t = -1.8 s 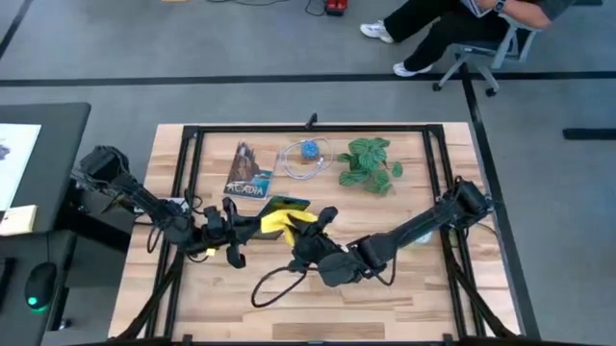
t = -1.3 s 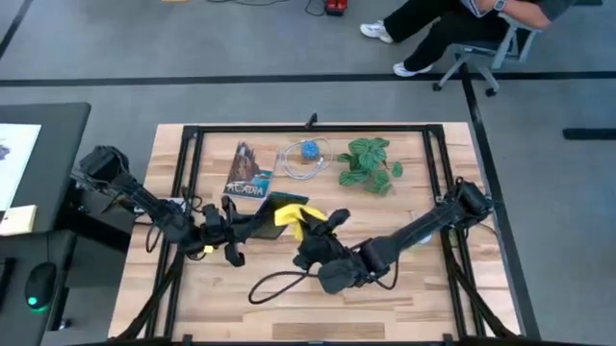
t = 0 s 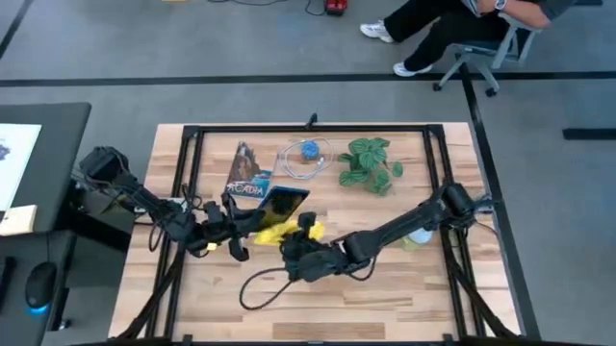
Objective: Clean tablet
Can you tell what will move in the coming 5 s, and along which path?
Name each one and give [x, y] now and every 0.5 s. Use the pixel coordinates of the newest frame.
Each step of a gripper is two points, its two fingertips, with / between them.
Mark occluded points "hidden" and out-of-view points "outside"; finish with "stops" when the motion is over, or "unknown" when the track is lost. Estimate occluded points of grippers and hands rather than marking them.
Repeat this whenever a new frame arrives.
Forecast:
teal tablet: [277, 210] [271, 213] [269, 214] [283, 229] [299, 248] [306, 265] [304, 273] [303, 272] stops
yellow cloth: [288, 234] [295, 249] [293, 253] [300, 254] [309, 256] [315, 259] [314, 263] [313, 263] [308, 259] stops
left gripper: [265, 212]/[263, 218] [258, 215]/[259, 220] [256, 217]/[258, 221] [272, 231]/[273, 235] [291, 248]/[291, 252] [300, 266]/[302, 271] [287, 276]/[290, 281] [280, 275]/[283, 281] [284, 273]/[287, 279] [282, 272]/[285, 277] [278, 271]/[282, 279]
right gripper: [285, 235]/[283, 239] [291, 248]/[291, 252] [293, 249]/[293, 253] [314, 242]/[311, 256] [336, 236]/[331, 259] [338, 245]/[333, 267] [333, 270]/[331, 284] [331, 268]/[329, 288] [324, 263]/[321, 276] [324, 266]/[321, 275] [323, 269]/[321, 275]

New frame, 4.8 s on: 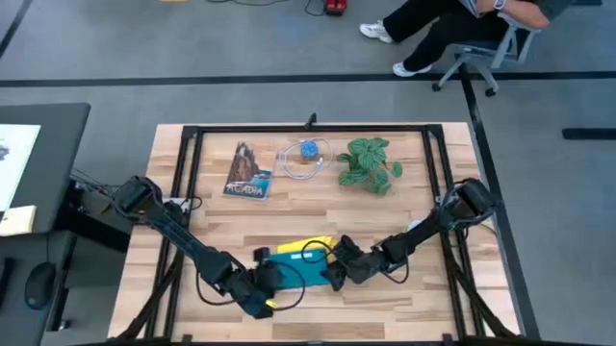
teal tablet: [299, 269] [301, 270] [307, 264] [307, 264] [308, 263] [310, 269] [311, 271] [311, 269] [309, 262] [307, 259] [307, 258]
left gripper: [280, 271]/[283, 277] [275, 271]/[280, 282] [278, 265]/[284, 276] [285, 261]/[290, 273] [292, 257]/[297, 270] [296, 260]/[301, 274] [308, 264]/[310, 275] [312, 266]/[312, 271] [306, 262]/[307, 265] [298, 260]/[300, 264] [298, 260]/[300, 264]
right gripper: [323, 267]/[321, 274] [323, 271]/[321, 277] [321, 270]/[318, 276] [322, 267]/[320, 273] [323, 265]/[322, 271] [323, 269]/[322, 274] [322, 269]/[322, 274] [322, 266]/[322, 271] [325, 255]/[325, 268] [341, 252]/[345, 274] [398, 291]/[409, 314]

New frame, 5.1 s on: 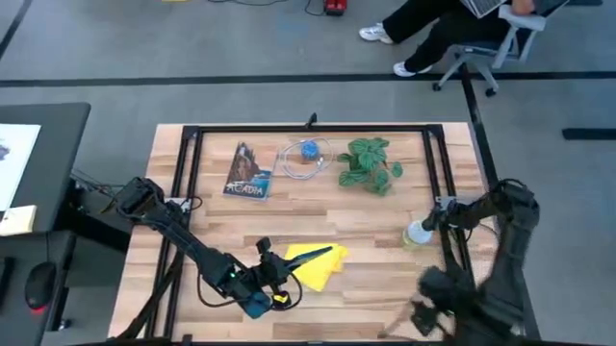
spray bottle: [417, 234] [417, 234] [417, 234] [417, 234] [417, 234] [417, 234] [417, 234] [417, 234] [416, 235] [402, 254] [389, 278]
right gripper: [412, 301]/[424, 324] [408, 279]/[416, 304] [404, 222]/[404, 249] [400, 165]/[392, 194] [419, 185]/[413, 209] [425, 209]/[418, 234] [421, 213]/[416, 235] [416, 211]/[414, 232] [413, 215]/[413, 229] [411, 234]/[415, 244] [386, 263]/[393, 274]

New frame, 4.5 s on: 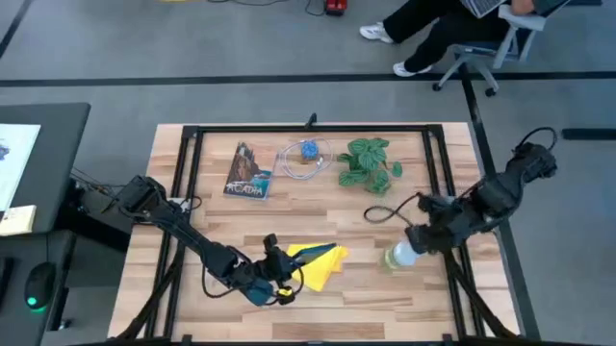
teal tablet: [310, 255] [310, 249] [310, 249] [311, 252] [311, 252] [311, 252] [318, 240] [324, 228] [328, 227] [330, 229] [334, 227]
spray bottle: [402, 254] [389, 278] [383, 289] stops
left gripper: [302, 258]/[305, 262] [306, 253]/[309, 258] [309, 253]/[312, 258] [311, 256]/[314, 260] [311, 256]/[314, 260] [312, 256]/[315, 261] [319, 246]/[321, 251] [324, 235]/[327, 240] [327, 233]/[330, 238] [328, 235]/[331, 239] [332, 234]/[335, 239]
right gripper: [411, 234]/[415, 244] [386, 263]/[393, 274] [374, 276]/[383, 287] [376, 275]/[386, 291] [393, 274]/[400, 300] [416, 283]/[415, 308] [412, 273]/[409, 294] [401, 258]/[400, 277] [398, 264]/[400, 288] [389, 264]/[392, 295] [379, 259]/[381, 294]

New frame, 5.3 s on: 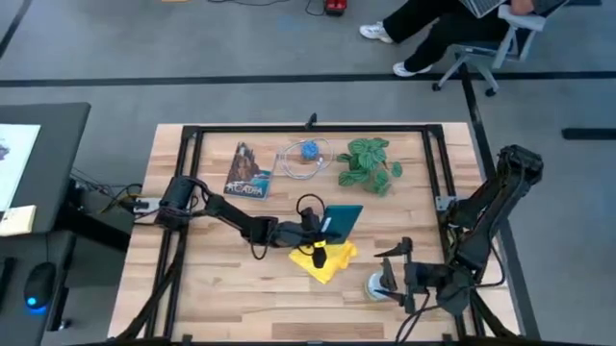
teal tablet: [339, 224] [340, 217] [359, 220] [364, 224] [364, 226] [364, 229] [358, 239] [353, 243] [344, 240] [329, 235] [312, 230]
yellow cloth: [324, 259] [324, 259] [323, 259] [323, 259] [323, 259] [323, 259] [323, 259] [323, 259] [323, 259] [319, 256] [311, 253]
spray bottle: [380, 284] [379, 284] [379, 286] [381, 289] [387, 291] [396, 290] [406, 297] [406, 293] [409, 290] stops
left gripper: [338, 232]/[341, 236] [341, 226]/[344, 231] [359, 227]/[362, 231] [364, 230]/[367, 235] [363, 232]/[366, 236] [361, 234]/[364, 239] [352, 243]/[354, 248] [346, 246]/[348, 251] [337, 244]/[339, 249] [322, 239]/[325, 244] [306, 235]/[309, 239]
right gripper: [373, 256]/[374, 290] [367, 259]/[369, 293] [366, 263]/[367, 295] [366, 271]/[367, 299] [369, 274]/[371, 298] [376, 273]/[377, 295] [390, 282]/[393, 304] [394, 271]/[398, 294] [397, 264]/[402, 292] [383, 257]/[387, 289] [357, 248]/[357, 280]

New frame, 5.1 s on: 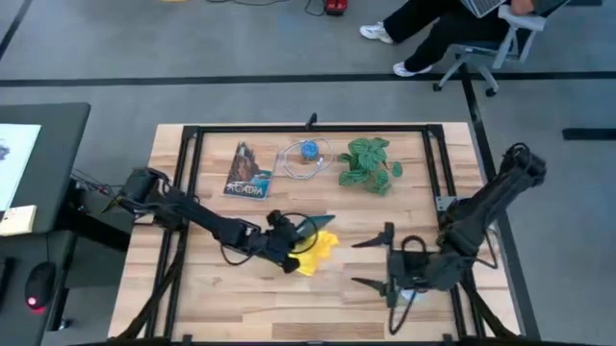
teal tablet: [308, 229] [295, 234] [282, 237] [274, 237] [267, 237] [275, 244] [284, 235] stops
yellow cloth: [309, 252] [298, 253] [296, 252] [296, 257] [296, 261] [292, 244] [283, 234] [282, 244] [281, 242] [286, 218] [286, 229]
left gripper: [303, 234]/[306, 238] [289, 239]/[292, 244] [275, 244]/[278, 249] [268, 244]/[271, 249] [262, 244]/[265, 249] [270, 252]/[273, 257] [275, 245]/[278, 250] [275, 246]/[278, 251] [275, 244]/[278, 249] stops
right gripper: [351, 246]/[351, 279] [317, 255]/[317, 284] [303, 255]/[298, 281] [303, 258]/[300, 275] [303, 260]/[302, 269] [301, 246]/[299, 251] [283, 234]/[282, 239] [283, 246]/[282, 251] [278, 243]/[277, 249] [285, 217]/[284, 224] [288, 230]/[287, 235]

